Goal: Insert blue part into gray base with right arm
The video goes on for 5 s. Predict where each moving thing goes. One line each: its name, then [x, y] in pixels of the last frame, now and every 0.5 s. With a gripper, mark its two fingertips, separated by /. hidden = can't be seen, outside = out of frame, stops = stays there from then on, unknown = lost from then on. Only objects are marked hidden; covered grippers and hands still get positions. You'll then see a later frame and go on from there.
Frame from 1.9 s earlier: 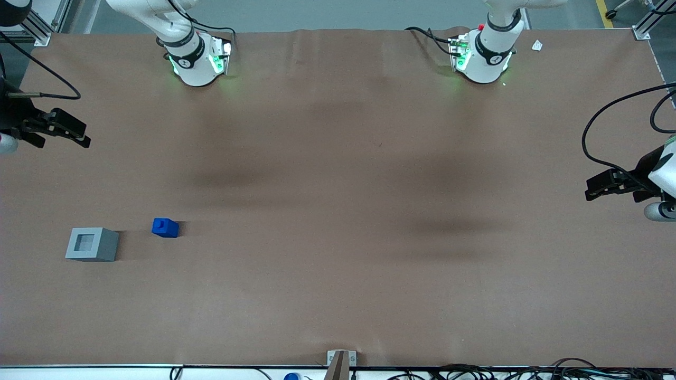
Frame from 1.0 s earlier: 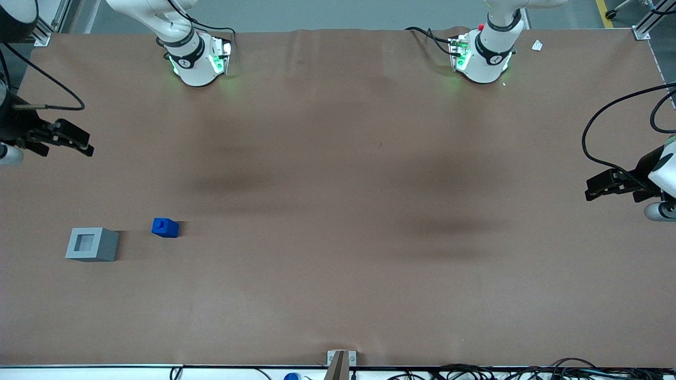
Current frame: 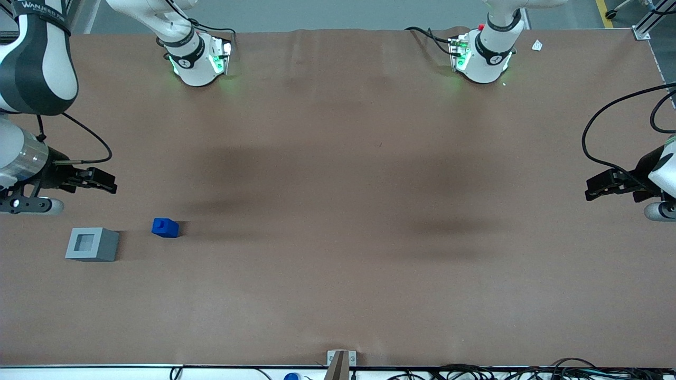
blue block: [165, 227] [165, 227] [165, 227] [165, 227] [165, 227] [165, 227] [165, 227] [164, 228] [160, 228] [140, 228] [108, 229]
gripper: [77, 189]/[114, 190] [88, 191]/[123, 192] [100, 196]/[134, 197] [116, 205]/[148, 206] [133, 220]/[161, 221] [140, 223]/[167, 223] [147, 226]/[171, 226] [153, 227]/[172, 227] [152, 230]/[167, 230] [127, 226]/[144, 227] [96, 228]/[113, 228]

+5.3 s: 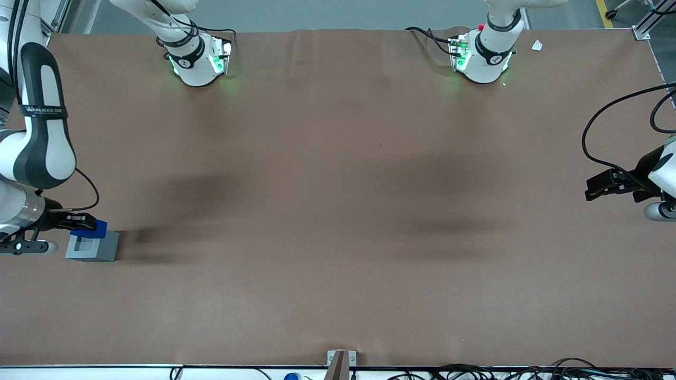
blue block: [90, 228] [79, 231] [72, 236] [72, 239] [72, 241] [74, 240] stops
gripper: [78, 228]/[96, 228] [59, 228]/[77, 228] [58, 232]/[75, 233] [62, 238]/[79, 238] [60, 238]/[77, 239] [62, 239]/[79, 239] [64, 238]/[81, 238] [63, 238]/[80, 238] [65, 238]/[81, 238] [65, 238]/[82, 238] [69, 241]/[86, 241]

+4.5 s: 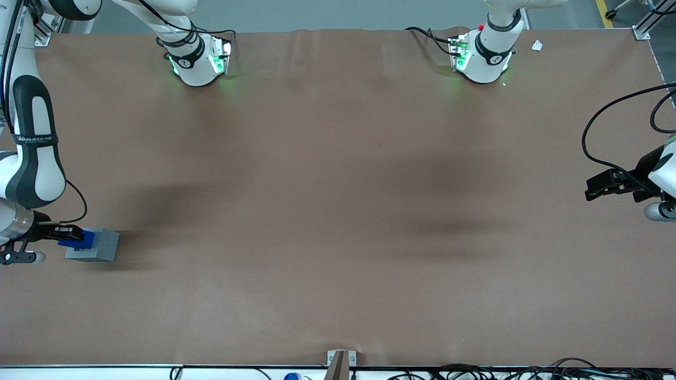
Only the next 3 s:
gripper: [65, 238]/[82, 238] [69, 241]/[85, 241] [70, 242]/[86, 241] [59, 242]/[89, 241] [43, 236]/[76, 235] [24, 202]/[62, 197] [41, 172]/[78, 169]

